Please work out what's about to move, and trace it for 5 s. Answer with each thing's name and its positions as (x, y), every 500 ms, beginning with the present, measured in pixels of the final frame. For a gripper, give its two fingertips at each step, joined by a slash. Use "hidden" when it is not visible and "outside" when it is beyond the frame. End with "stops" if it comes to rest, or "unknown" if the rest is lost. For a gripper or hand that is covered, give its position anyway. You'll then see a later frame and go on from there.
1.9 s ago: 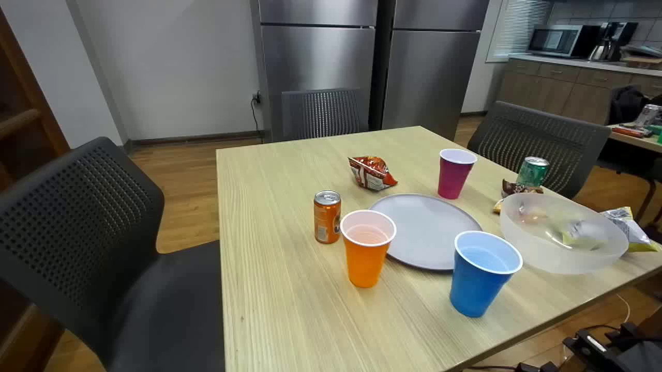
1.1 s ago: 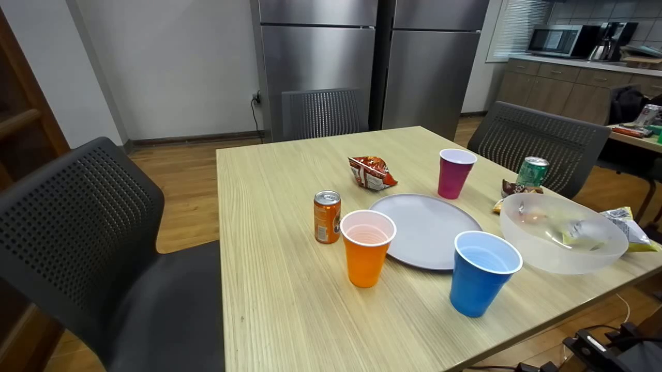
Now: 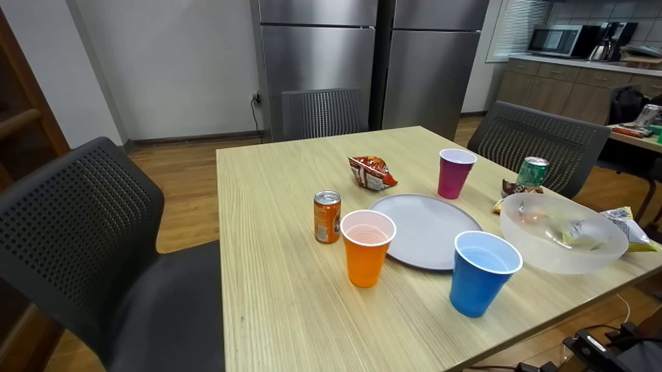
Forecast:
gripper: outside (513, 27)/(475, 23) (480, 50)/(443, 48) (472, 55)/(434, 53) (472, 55)/(434, 53) (458, 77)/(419, 75) (432, 95)/(395, 90) (418, 109)/(382, 104) (409, 127)/(375, 120) (402, 140)/(370, 132) (399, 151)/(368, 144)

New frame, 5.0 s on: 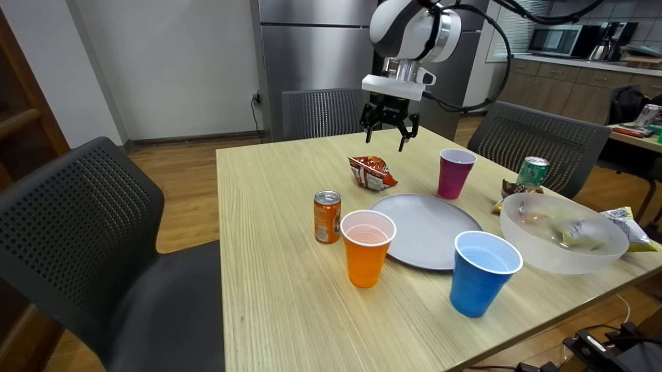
red chip bag: (372, 173) (372, 173) (372, 173) (372, 173) (373, 175) (371, 167) (368, 152) (370, 145) (378, 148) (397, 158) (433, 157)
gripper: (399, 151)/(368, 144) (398, 160)/(368, 153) (399, 165)/(369, 159) (391, 168)/(373, 165) (381, 166)/(381, 166) (378, 159)/(378, 159) (374, 142)/(374, 142) (378, 137)/(378, 137) (386, 138)/(385, 138) (405, 150)/(404, 150) (440, 146)/(439, 146)

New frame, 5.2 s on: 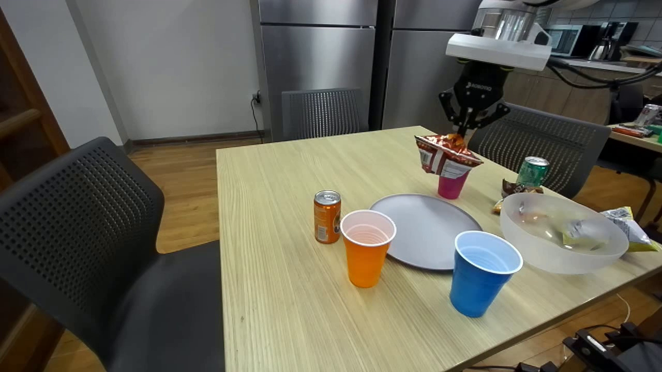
red chip bag: (448, 156) (492, 162) (529, 178) (550, 194) (557, 210) (553, 218) (545, 221) (537, 223) stops
translucent plastic bowl: (563, 234) (563, 234) (563, 234) (563, 234) (563, 234) (559, 231) (552, 227) (545, 223) stops
gripper: (458, 145)/(457, 145) (501, 151)/(501, 151) (537, 164)/(536, 164) (561, 179)/(561, 179) (570, 201)/(569, 201) (559, 208)/(558, 208) (544, 215)/(544, 215) (544, 215)/(537, 214) (557, 206)/(521, 202) (564, 184)/(514, 176) (571, 175)/(521, 167)

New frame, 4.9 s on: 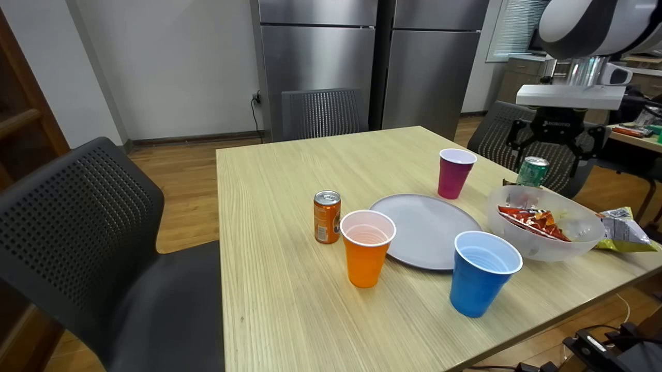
gripper: (570, 176)/(520, 168) (572, 172)/(524, 164) (563, 173)/(518, 165) (552, 180)/(510, 174) (543, 183)/(502, 178) (541, 188)/(500, 184) (539, 192)/(498, 188) (540, 195)/(499, 191) (535, 197)/(500, 194) (522, 197)/(510, 196) (516, 193)/(515, 193)

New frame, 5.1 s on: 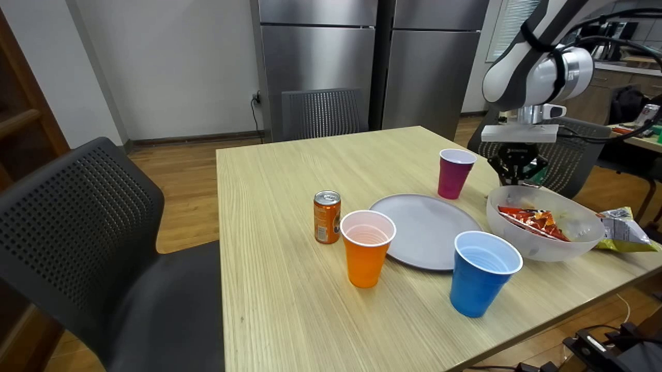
brown and orange snack bag: (513, 194) (509, 186) (506, 175) (506, 162) (512, 161) (523, 166) (529, 176) (524, 187) (520, 196) stops
gripper: (515, 192)/(514, 192) (511, 184)/(511, 184) (509, 171)/(508, 171) (508, 158)/(508, 158) (514, 155)/(513, 155) (528, 160)/(527, 160) (532, 172)/(531, 172) (524, 183)/(523, 183) (522, 197)/(522, 197) (522, 200)/(521, 200) (530, 201)/(516, 200)

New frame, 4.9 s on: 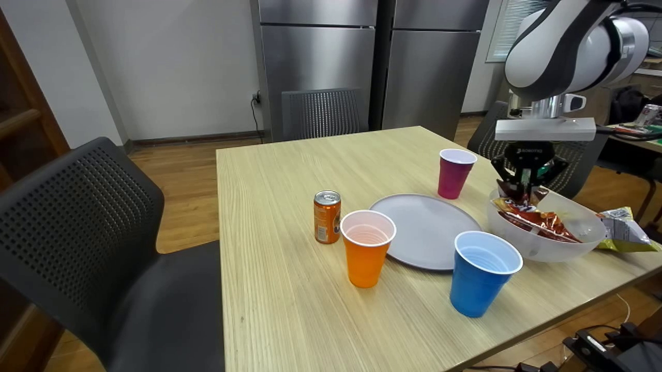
gripper: (526, 200)/(519, 200) (539, 195)/(505, 193) (538, 176)/(491, 173) (522, 162)/(478, 158) (502, 146)/(461, 143) (481, 142)/(443, 140) (465, 147)/(430, 146) (459, 155)/(424, 155) (446, 161)/(430, 161) (440, 162)/(438, 162) (440, 159)/(438, 159)

